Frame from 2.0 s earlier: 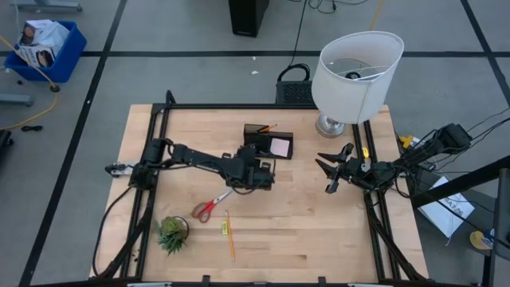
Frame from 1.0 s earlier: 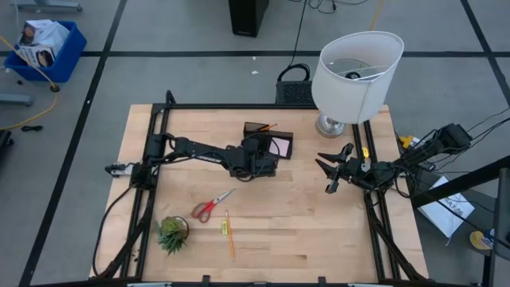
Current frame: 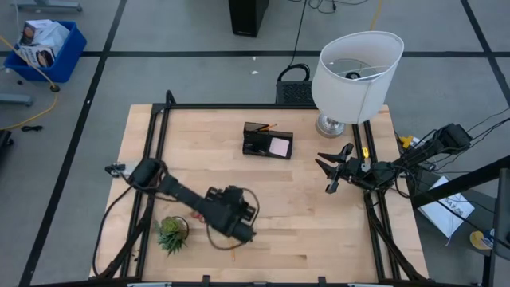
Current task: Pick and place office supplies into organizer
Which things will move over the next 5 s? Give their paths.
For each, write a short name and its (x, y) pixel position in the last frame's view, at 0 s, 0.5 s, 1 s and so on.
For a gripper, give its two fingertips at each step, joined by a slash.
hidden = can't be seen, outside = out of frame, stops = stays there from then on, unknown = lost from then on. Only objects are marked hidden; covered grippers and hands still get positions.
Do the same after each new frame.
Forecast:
robot's left gripper: (231, 189)/(243, 195) (229, 197)/(237, 206) (216, 199)/(224, 209) (199, 197)/(206, 206) (192, 199)/(198, 208) (194, 204)/(199, 213) (194, 204)/(199, 213) (194, 203)/(199, 211) (195, 201)/(200, 209) (195, 202)/(200, 210) (197, 204)/(199, 207)

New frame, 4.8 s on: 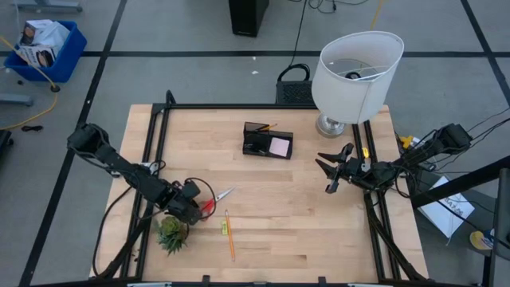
red-handled scissors: (210, 205) (211, 203) (213, 199) (214, 191) (217, 170) (222, 146) (226, 127) (226, 119) (230, 120) (233, 120) (237, 122)
robot's left gripper: (196, 203)/(200, 208) (199, 204)/(199, 205) (202, 197)/(203, 199) (206, 187)/(206, 189) (206, 167)/(207, 168) (209, 142)/(210, 144) (212, 121)/(213, 123) (215, 111)/(215, 113) (222, 107)/(222, 109) (234, 110)/(233, 112) (240, 113)/(238, 114)

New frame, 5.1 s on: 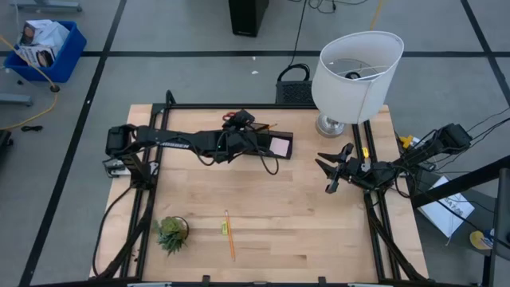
red-handled scissors: (237, 122) (242, 124) (247, 125) stops
robot's left gripper: (239, 112)/(238, 113) (246, 109)/(241, 116) (240, 101)/(239, 110) (245, 114)/(243, 122) (234, 126)/(242, 137) (238, 166)/(245, 177) (229, 192)/(239, 199) (235, 211)/(244, 217) (228, 214)/(240, 216) (225, 215)/(237, 213) (222, 216)/(234, 212)

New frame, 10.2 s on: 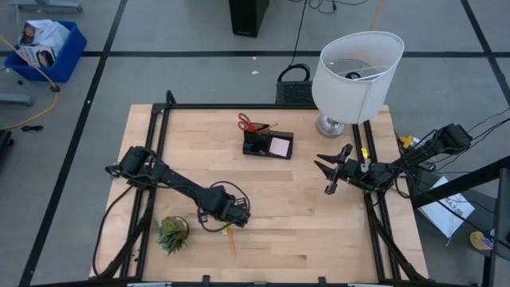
robot's left gripper: (228, 211)/(228, 210) (232, 199)/(232, 199) (233, 201)/(234, 201) (229, 201)/(237, 200) (229, 201)/(234, 200) (229, 203)/(233, 202) stops

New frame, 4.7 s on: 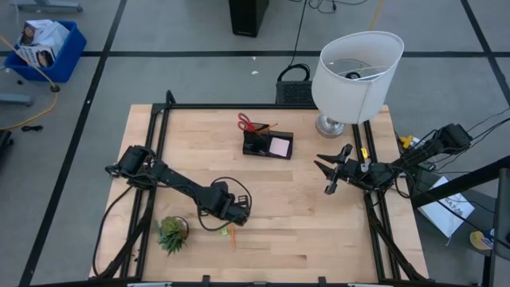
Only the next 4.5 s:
robot's left gripper: (230, 205)/(230, 205) (231, 206)/(231, 206) (228, 210)/(236, 209) (226, 210)/(233, 209) (226, 210)/(229, 210) (226, 210)/(227, 210) (226, 206)/(226, 206) (243, 204)/(243, 205) (261, 225)/(261, 229) (265, 233)/(261, 243)

